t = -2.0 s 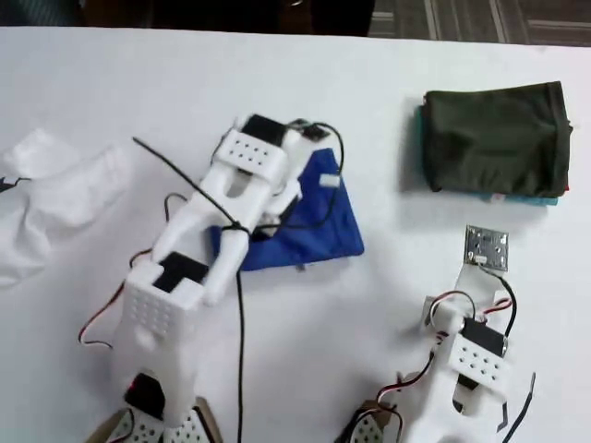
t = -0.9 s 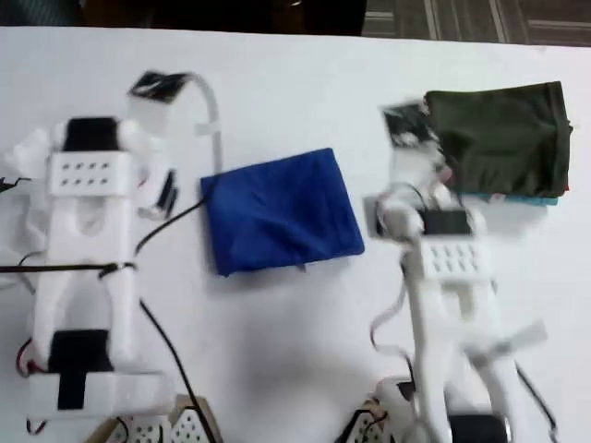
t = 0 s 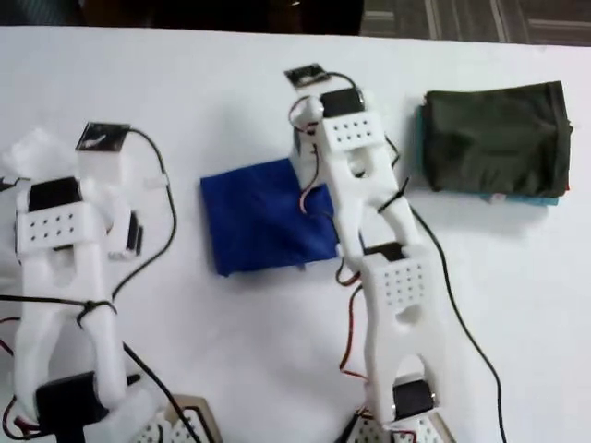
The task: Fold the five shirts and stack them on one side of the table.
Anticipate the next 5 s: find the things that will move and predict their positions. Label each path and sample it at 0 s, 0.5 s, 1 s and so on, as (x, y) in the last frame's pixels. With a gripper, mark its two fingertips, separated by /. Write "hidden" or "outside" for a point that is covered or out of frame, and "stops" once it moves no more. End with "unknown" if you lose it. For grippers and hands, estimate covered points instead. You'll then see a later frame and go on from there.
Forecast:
folded blue shirt: (280, 213) (282, 212) (282, 214) (308, 186) (417, 132) (447, 133) (476, 134) (495, 134) stops
right gripper: (306, 177)/(334, 168) (310, 192)/(327, 186) (306, 192)/(315, 188) (335, 154)/(344, 151) (433, 124)/(442, 120) (472, 129)/(482, 126) (512, 135)/(521, 132) (540, 135)/(549, 133) (555, 116)/(564, 118) (549, 108)/(562, 111) (529, 94)/(548, 99)

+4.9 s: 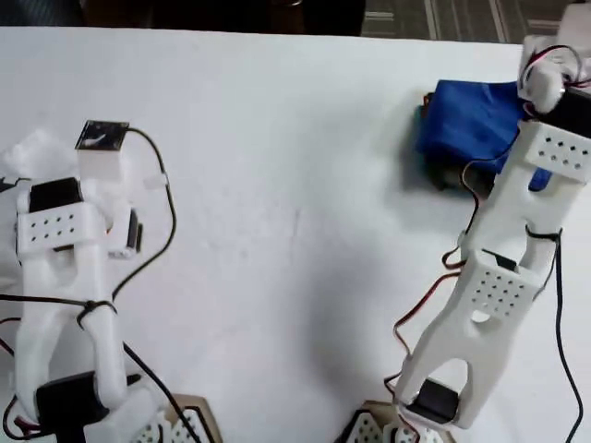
right gripper: (524, 87)/(543, 92) (549, 121)/(566, 128) (560, 130)/(576, 139) (572, 138)/(586, 150) (543, 170)/(561, 182) (533, 169)/(551, 180) (551, 168)/(568, 179) (551, 168)/(567, 180) (534, 169)/(547, 177) (532, 174)/(543, 179) (539, 176)/(549, 181)

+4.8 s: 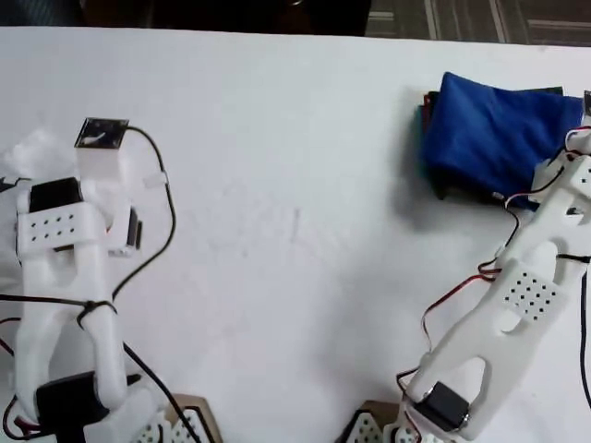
white shirt with black print: (42, 205) (42, 205) (42, 205) (42, 205) (42, 205) (42, 205) (42, 205) (43, 197) (44, 185) (75, 198) (106, 211)
left gripper: (120, 231)/(131, 231) (120, 231)/(131, 231) outside outside outside outside (0, 251)/(7, 242) outside (13, 165)/(22, 162) (98, 195)/(107, 196) (183, 225)/(192, 230)
right gripper: (538, 177)/(548, 182) (540, 173)/(552, 179) (536, 161)/(551, 167) (530, 142)/(548, 149) (524, 124)/(545, 130) (464, 169)/(486, 171) (391, 231)/(412, 226) (387, 248)/(409, 244) (385, 269)/(406, 264) (404, 269)/(424, 269) (422, 270)/(442, 273)

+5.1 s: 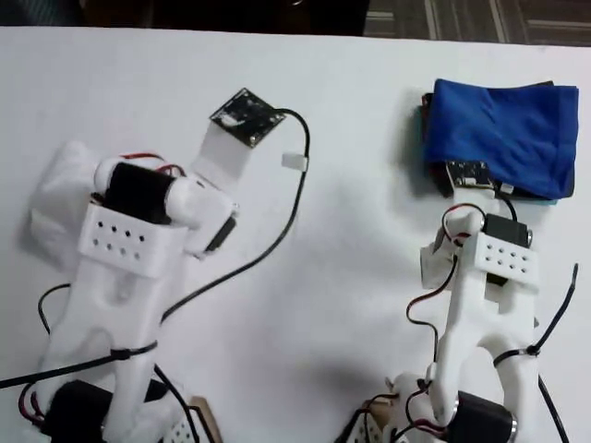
white shirt with black print: (113, 214) (148, 222) (183, 231) (183, 231) (183, 231) (189, 222) (203, 202) (217, 181) (251, 154) (279, 162) (284, 165)
left gripper: (199, 231)/(209, 236) (190, 211)/(218, 217) (181, 192)/(227, 197) outside outside outside outside (2, 286)/(35, 278) (3, 285)/(38, 276) (8, 287)/(44, 280) (11, 289)/(47, 283)
right gripper: (426, 270)/(445, 274) (425, 270)/(444, 274) (424, 269)/(443, 273) (343, 276)/(361, 269) (263, 282)/(279, 265) (225, 265)/(240, 244) (252, 214)/(264, 200) (279, 163)/(288, 156) (295, 112)/(304, 109) (347, 109)/(366, 108) (285, 156)/(310, 146)

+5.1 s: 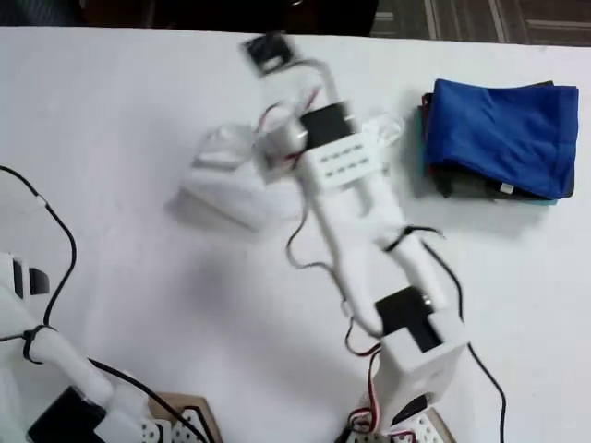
white shirt with black print: (284, 165) (284, 165) (284, 162) (265, 154) (262, 169) (270, 197) (279, 205) stops
left gripper: (11, 289)/(48, 283) (9, 289)/(46, 283) (11, 289)/(48, 283) (11, 289)/(49, 283) (15, 288)/(52, 284) (23, 293)/(61, 295) (128, 266)/(163, 286) (219, 280)/(245, 305) (248, 280)/(270, 308) (276, 281)/(295, 311) (301, 281)/(316, 311)
right gripper: (267, 167)/(292, 155) (231, 210)/(257, 193) (255, 185)/(265, 180) (248, 126)/(257, 122) (258, 112)/(268, 108) (292, 125)/(305, 121) (382, 90)/(412, 91) (446, 116)/(475, 123) (448, 127)/(477, 134) (451, 139)/(479, 145) (452, 148)/(481, 154)

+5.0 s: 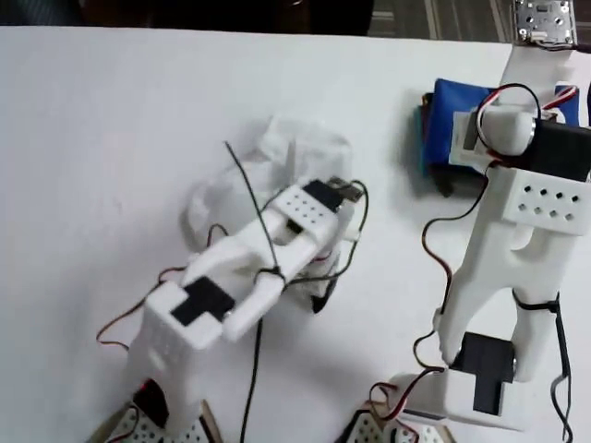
white shirt with black print: (277, 205) (275, 202) (260, 191) (232, 185) (209, 181) (209, 181) (211, 177) (221, 169) (218, 174) (218, 197) (219, 232)
left gripper: (301, 281)/(316, 311) (297, 275)/(301, 284) (250, 243)/(257, 249) (161, 214)/(170, 215) (90, 191)/(100, 188) (90, 190)/(100, 187) (86, 181)/(95, 179) (83, 167)/(92, 164) (74, 168)/(83, 165) (68, 190)/(77, 188) (65, 228)/(74, 226)
right gripper: (452, 148)/(481, 154) (447, 158)/(476, 164) (428, 167)/(456, 171) (332, 213)/(357, 205) (250, 253)/(273, 235) (237, 239)/(256, 225) (263, 195)/(273, 189) (311, 131)/(320, 127) (322, 137)/(332, 132) (309, 169)/(318, 163) (279, 219)/(287, 212)

